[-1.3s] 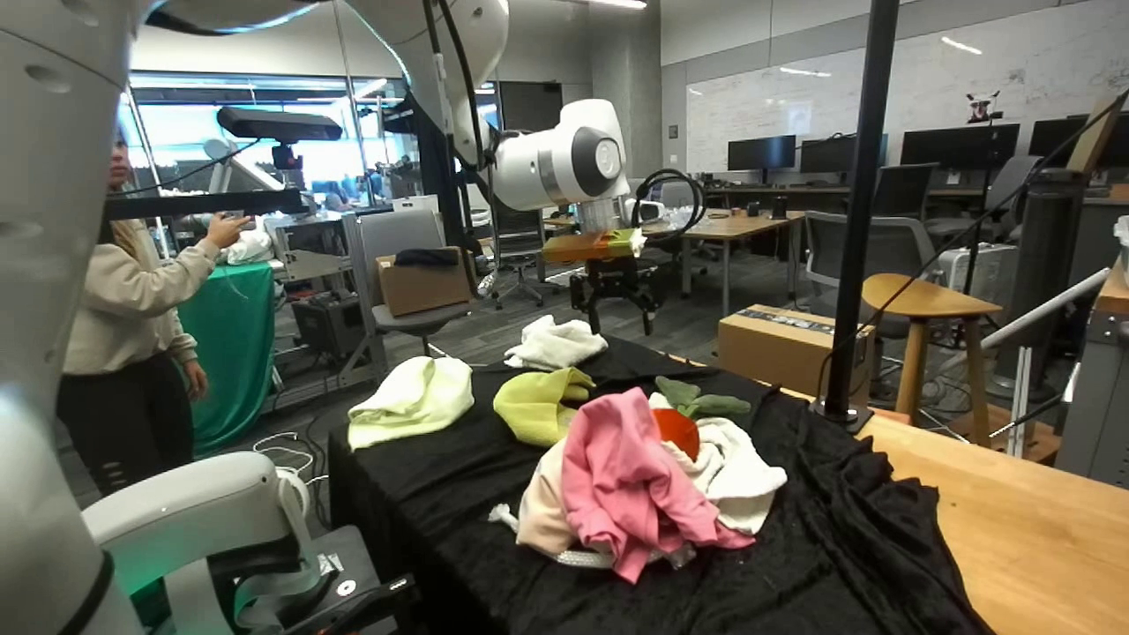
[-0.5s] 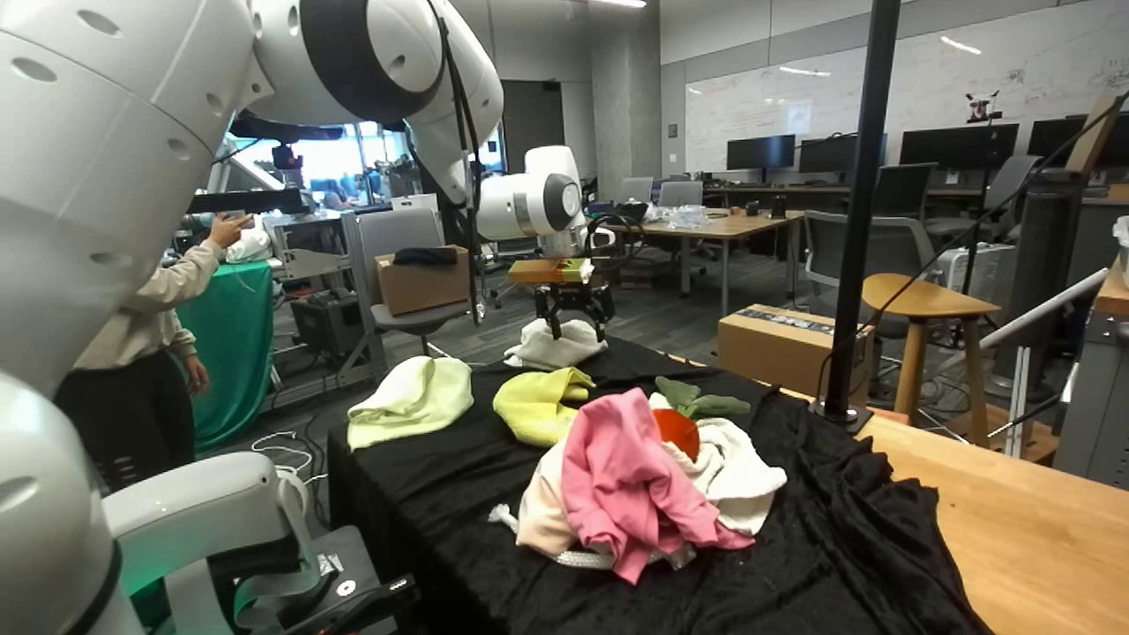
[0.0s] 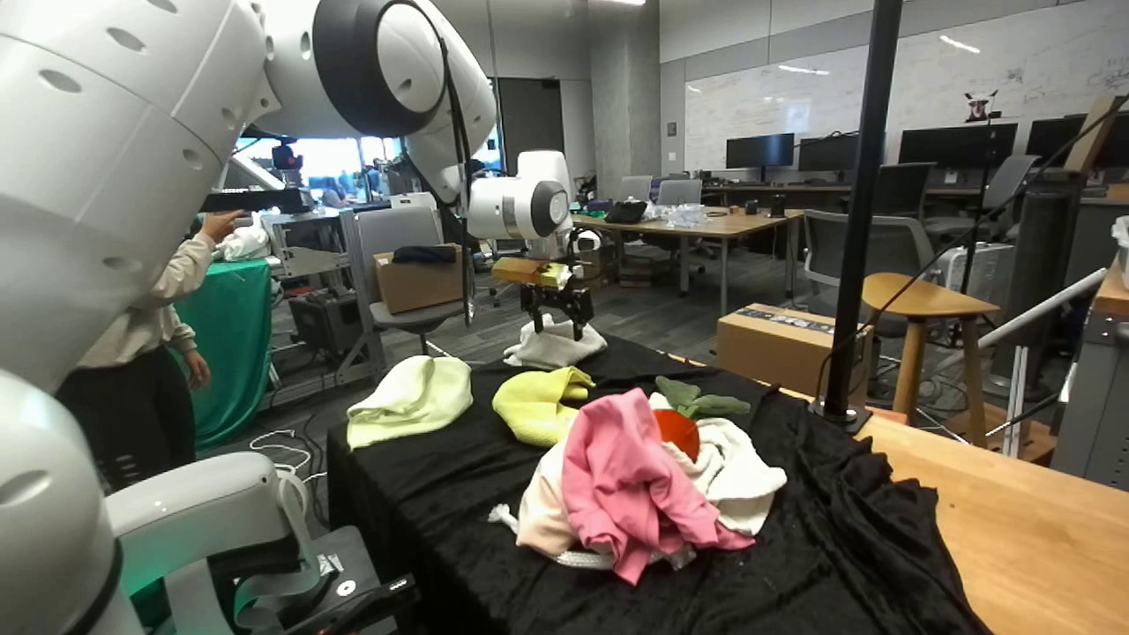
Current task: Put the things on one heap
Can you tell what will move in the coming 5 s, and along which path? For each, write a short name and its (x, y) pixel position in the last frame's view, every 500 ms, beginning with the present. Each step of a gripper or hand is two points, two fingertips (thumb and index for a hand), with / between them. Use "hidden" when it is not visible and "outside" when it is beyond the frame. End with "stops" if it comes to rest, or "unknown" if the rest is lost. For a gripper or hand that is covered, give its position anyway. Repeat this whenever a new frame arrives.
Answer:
white towel: (556, 344) (556, 344) (556, 344) (556, 344) (556, 344) (555, 344) (554, 345) (554, 344) (565, 332) (587, 312) (609, 293)
hand on the left: (231, 212)/(247, 217) (229, 213)/(244, 218) (227, 214)/(242, 218) (226, 217)/(240, 220) (225, 224)/(239, 226) (224, 225)/(238, 227) (223, 223)/(237, 226) outside outside outside (148, 129)/(164, 136)
gripper: (578, 338)/(541, 331) (561, 331)/(526, 319) (550, 334)/(515, 321) (553, 338)/(518, 326) (554, 344)/(518, 332) (555, 350)/(520, 338) (547, 351)/(533, 346) (545, 347)/(540, 346) (550, 326)/(545, 324) (570, 284)/(565, 283) (601, 244)/(596, 243)

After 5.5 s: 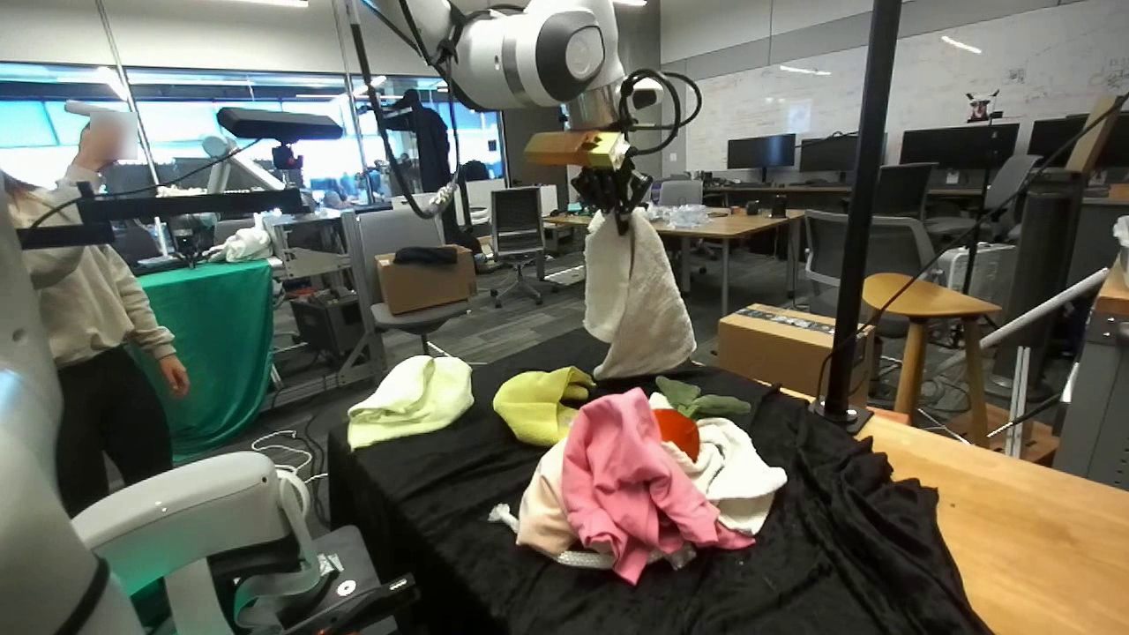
white towel: (635, 298) (673, 306) (693, 339) (697, 366) (701, 394) (703, 411) stops
hand on the left: (101, 118)/(120, 123) (74, 124)/(95, 130) (72, 187)/(93, 196) outside outside outside outside outside outside (134, 217)/(153, 222) (140, 215)/(160, 221)
hand on the right: (171, 386)/(178, 399) (162, 394)/(169, 408) (157, 399)/(166, 413) (162, 397)/(170, 411) (166, 396)/(175, 410) (160, 397)/(170, 410) (131, 402)/(146, 411) (128, 394)/(139, 405) (125, 386)/(136, 397) (117, 386)/(128, 397) (115, 383)/(125, 394)
gripper: (625, 231)/(619, 231) (663, 227)/(656, 227) (691, 269)/(684, 268) (678, 374)/(670, 373) (671, 426)/(663, 424) (693, 410)/(651, 401) (700, 369)/(632, 364) (654, 366)/(591, 365) (571, 369)/(516, 369) (510, 392)/(461, 387) (474, 403)/(431, 388)

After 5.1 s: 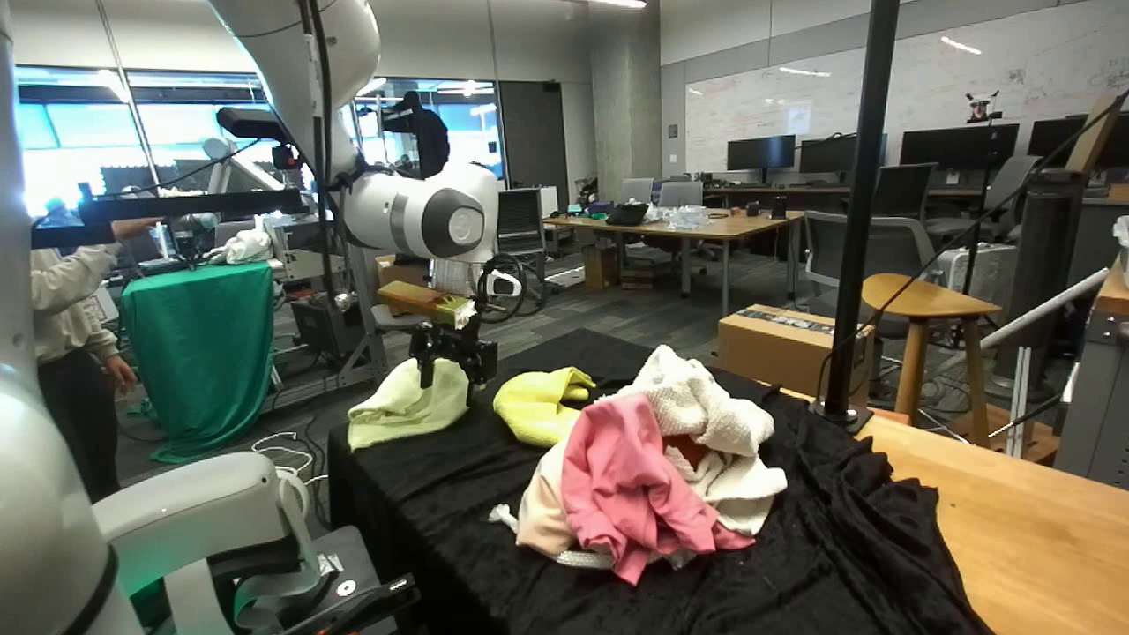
pale green cloth: (413, 400) (412, 402) (411, 403) (410, 403) (407, 402) (404, 401) (404, 398) (426, 381) (485, 359) (563, 356) (606, 369)
hand on the left: (141, 215)/(161, 220) (146, 217)/(166, 222) (152, 218)/(172, 224) (155, 219)/(176, 226) (154, 219)/(175, 225) (153, 219)/(175, 224) outside (141, 171)/(162, 180) (139, 176)/(160, 184) (141, 199)/(162, 205) (147, 220)/(169, 227)
gripper: (472, 402)/(429, 387) (450, 400)/(414, 377) (437, 399)/(405, 372) (432, 411)/(402, 383) (426, 408)/(397, 381) (416, 402)/(403, 390) (408, 394)/(403, 390) (426, 374)/(421, 370) (488, 347)/(482, 345) (571, 341)/(563, 341) (619, 364)/(611, 364)

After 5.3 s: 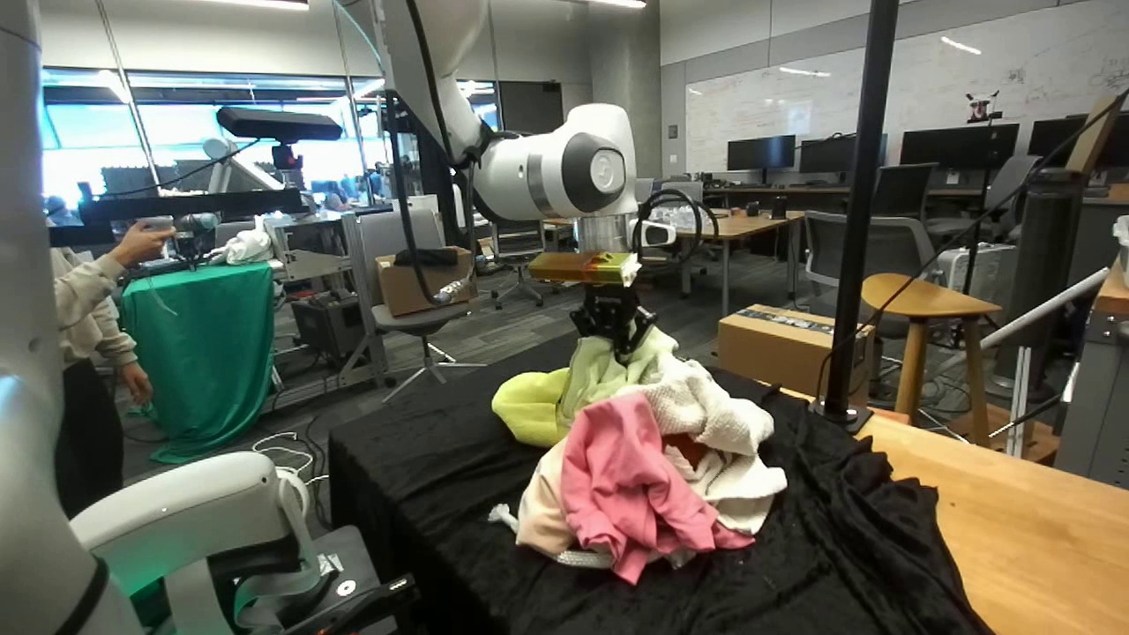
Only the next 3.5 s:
hand on the left: (152, 226)/(175, 235) (157, 229)/(180, 238) outside outside (51, 141)/(83, 157) outside outside outside
gripper: (621, 376)/(613, 374) (618, 397)/(605, 394) (629, 401)/(588, 390) (626, 363)/(574, 354) (614, 327)/(555, 319) (603, 323)/(535, 307) (600, 354)/(521, 330) (656, 394)/(562, 376)

